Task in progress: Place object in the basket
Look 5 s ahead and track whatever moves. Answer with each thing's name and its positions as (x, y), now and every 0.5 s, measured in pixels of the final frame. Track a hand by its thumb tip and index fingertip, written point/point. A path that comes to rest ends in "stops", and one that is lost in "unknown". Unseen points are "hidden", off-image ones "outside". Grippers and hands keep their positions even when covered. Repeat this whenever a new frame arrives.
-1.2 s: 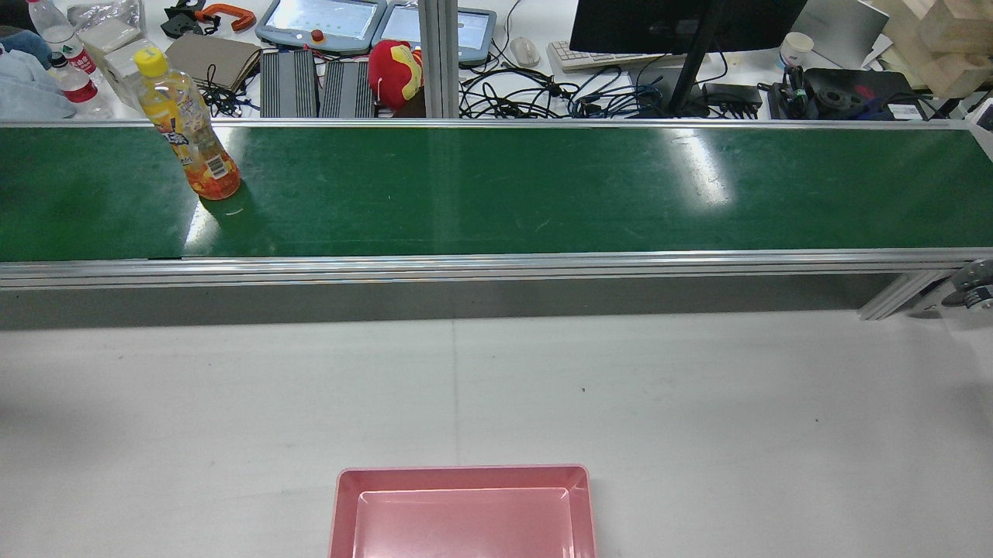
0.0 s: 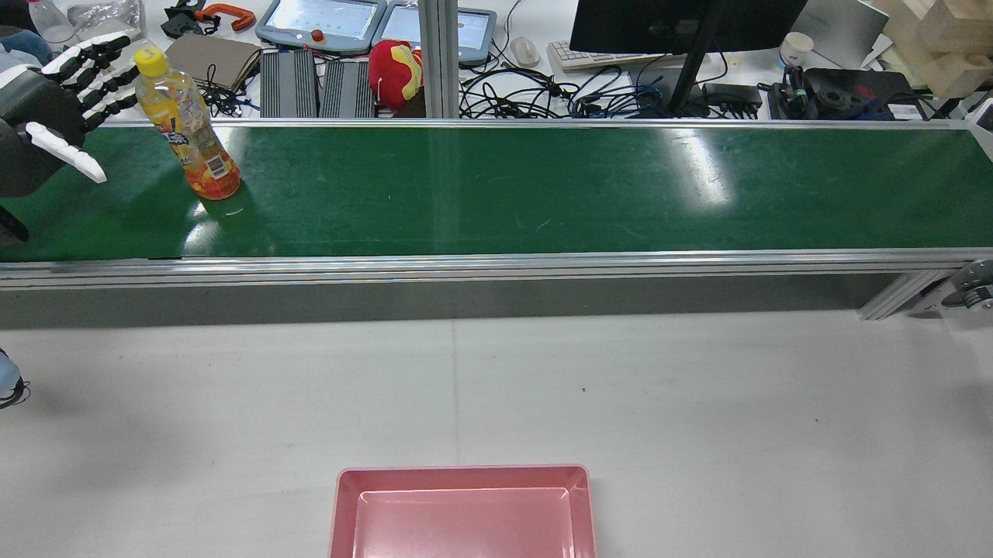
orange drink bottle with yellow cap: (188, 129) (188, 129) (190, 129) (196, 128) (220, 133) (293, 203) (389, 357) (428, 462) (428, 510) (410, 522) (385, 542)
five-fingered robot hand: (102, 178)/(127, 37) (153, 189)/(181, 56) (189, 173)/(217, 67) (204, 139)/(214, 101) (232, 144)/(233, 132) (301, 227)/(302, 215) (391, 392)/(395, 381) (421, 505)/(443, 492) (407, 556)/(456, 538) (387, 556)/(472, 495) (377, 556)/(515, 411)

